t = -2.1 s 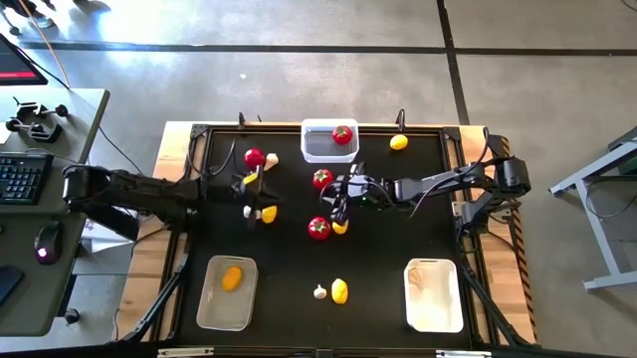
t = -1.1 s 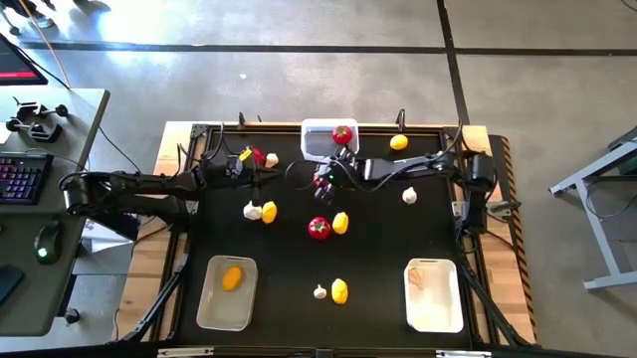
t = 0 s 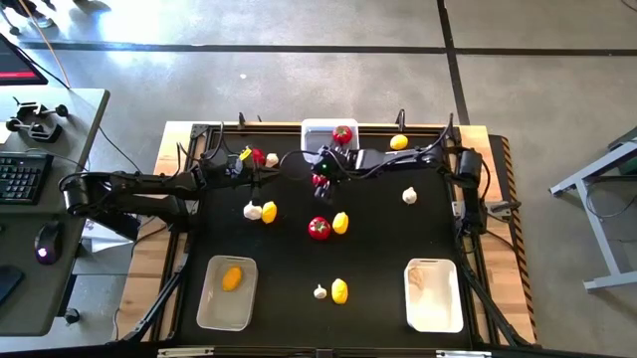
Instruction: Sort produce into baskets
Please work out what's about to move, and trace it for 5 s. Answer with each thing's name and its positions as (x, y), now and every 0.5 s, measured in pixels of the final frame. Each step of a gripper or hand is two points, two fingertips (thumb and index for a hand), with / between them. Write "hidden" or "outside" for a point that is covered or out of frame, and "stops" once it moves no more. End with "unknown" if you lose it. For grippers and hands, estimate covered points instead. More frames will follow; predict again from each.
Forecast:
red tomato: (320, 178) (322, 162) (331, 144) stops
right gripper: (321, 168)/(320, 188) (323, 153)/(322, 172) (332, 135)/(329, 154) (337, 135)/(333, 154) (337, 135)/(333, 158) (334, 130)/(330, 154) (355, 137)/(351, 161) (375, 144)/(371, 168) (390, 164)/(388, 188) (398, 180)/(398, 203) (402, 183)/(403, 207)

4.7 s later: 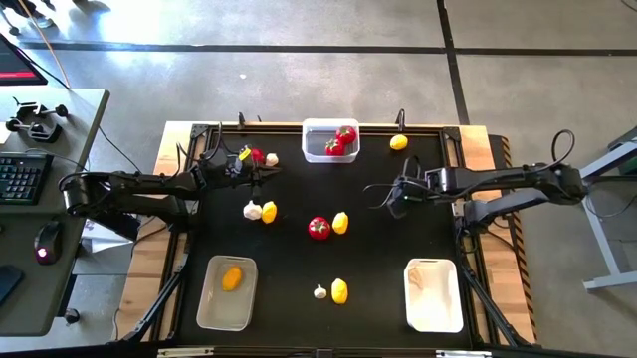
white garlic bulb: hidden hidden hidden hidden hidden hidden (383, 169) (379, 169) (371, 169) (363, 169) (364, 170)
right gripper: (400, 182)/(401, 206) (403, 184)/(404, 207) (406, 186)/(408, 206) (406, 188)/(408, 204) (401, 184)/(403, 198) (394, 175)/(395, 189) (387, 166)/(387, 180) (379, 162)/(380, 176) (371, 162)/(372, 176) (363, 162)/(364, 176) (363, 163)/(365, 177)

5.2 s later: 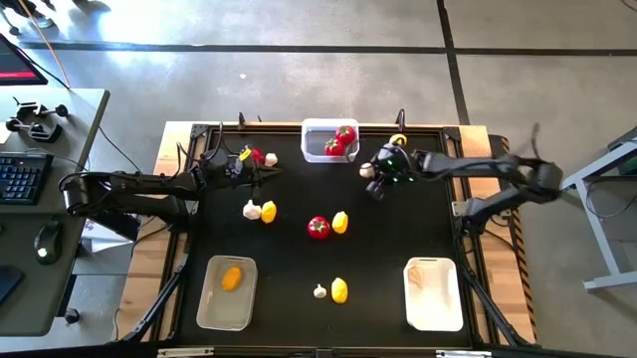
white garlic bulb: (367, 170) (381, 222) (404, 258) hidden hidden hidden hidden hidden (435, 279) stops
right gripper: (366, 163)/(368, 177) (381, 215)/(385, 229) (406, 251)/(406, 265) (416, 261)/(420, 274) (425, 272)/(434, 283) (426, 273)/(439, 286) (423, 271)/(438, 286) (409, 263)/(422, 279) (383, 249)/(393, 266) (375, 171)/(375, 192) (383, 140)/(379, 161)

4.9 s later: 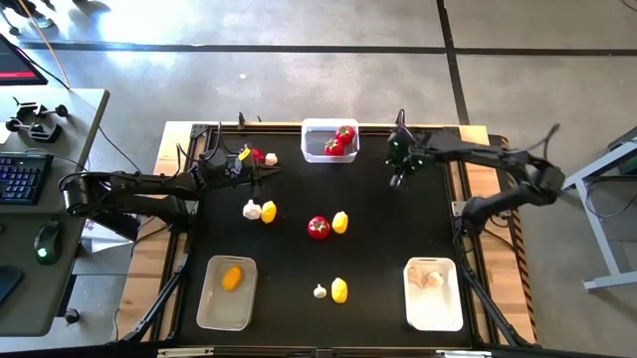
yellow lemon: hidden hidden (398, 142) (398, 142) (400, 142) hidden (370, 162) (336, 183) (320, 194) stops
left gripper: (282, 168)/(282, 171) (282, 168)/(282, 171) (283, 169)/(283, 172) (283, 169)/(283, 172) (283, 169)/(283, 172) (283, 169)/(283, 172) (282, 173)/(282, 176) (292, 183)/(290, 192) (300, 185)/(298, 200) (308, 186)/(304, 206) (314, 187)/(309, 208)
right gripper: (382, 142)/(378, 163) (386, 130)/(380, 151) (400, 131)/(394, 152) (401, 131)/(396, 152) (402, 134)/(397, 150) (390, 127)/(385, 143) (371, 154)/(369, 170) (338, 175)/(338, 189) (323, 186)/(324, 199) stops
hand on the right: outside (423, 346)/(440, 338) (427, 334)/(437, 323) (427, 334)/(434, 322) (430, 338)/(435, 327) (430, 355)/(439, 346) outside outside outside outside outside

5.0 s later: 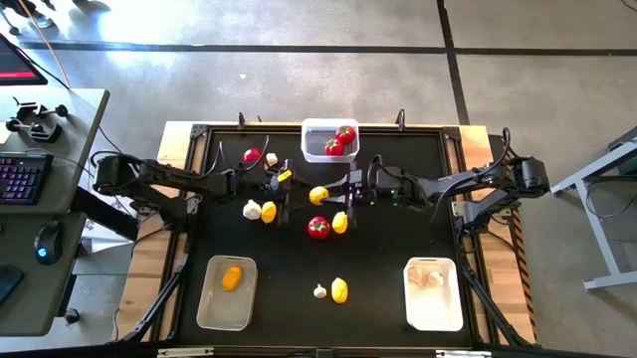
yellow lemon: (318, 196) (318, 198) (318, 198) (298, 211) (266, 247) (233, 287) (237, 288) (242, 268) stops
left gripper: (314, 187)/(309, 208) (315, 190)/(310, 209) (315, 190)/(310, 208) (297, 201)/(290, 219) (269, 238)/(259, 253) (240, 280)/(225, 292) (243, 280)/(228, 293) (247, 262)/(232, 275) (247, 261)/(233, 275) (250, 259)/(230, 278) (246, 257)/(225, 275)
right gripper: (321, 188)/(322, 201) (321, 189)/(322, 202) (321, 186)/(322, 203) (326, 176)/(325, 197) stops

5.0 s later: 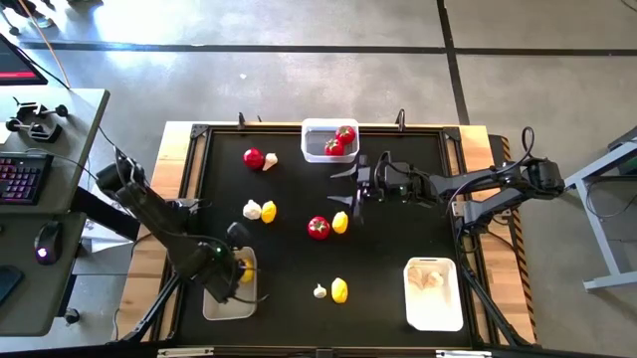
red tomato: (254, 158) (254, 158) (254, 158) (254, 158) (254, 158) (256, 158) (258, 157) (259, 155) (256, 154) (268, 149) (289, 141)
left gripper: (246, 257)/(225, 275) (235, 231)/(215, 250) (255, 171)/(249, 196) (258, 149)/(253, 174) (259, 146)/(253, 171) (260, 146)/(254, 170) (262, 145)/(255, 169) (263, 146)/(256, 165) (260, 145)/(253, 164) (272, 141)/(264, 159) (294, 133)/(285, 151)

